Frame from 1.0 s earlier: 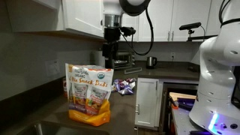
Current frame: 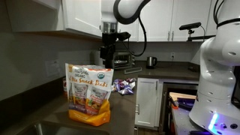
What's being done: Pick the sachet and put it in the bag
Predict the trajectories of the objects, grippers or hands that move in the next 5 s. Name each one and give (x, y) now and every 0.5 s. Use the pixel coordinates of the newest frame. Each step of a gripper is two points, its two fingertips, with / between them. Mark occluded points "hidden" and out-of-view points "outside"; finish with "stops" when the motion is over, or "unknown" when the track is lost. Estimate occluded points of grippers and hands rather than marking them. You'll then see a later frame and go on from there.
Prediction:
gripper: (111, 60)/(105, 65) (106, 68)/(99, 72) (105, 72)/(98, 76) (106, 76)/(98, 80) (108, 82)/(101, 87) (107, 86)/(100, 92) (102, 85)/(95, 90) (104, 84)/(97, 90) (105, 87)/(102, 90) (103, 83)/(102, 84) (102, 74)/(101, 75)

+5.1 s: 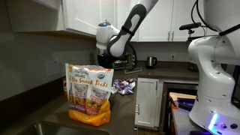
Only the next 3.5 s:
orange snack sachet: hidden (107, 64) (106, 56) (103, 53) (98, 55) (96, 57) hidden hidden
gripper: (103, 73)/(102, 73) (104, 61)/(103, 62) (103, 53)/(102, 53) (98, 51)/(98, 51) (95, 53)/(94, 53) (90, 56)/(89, 56) (91, 58)/(87, 57) (97, 55)/(90, 55)

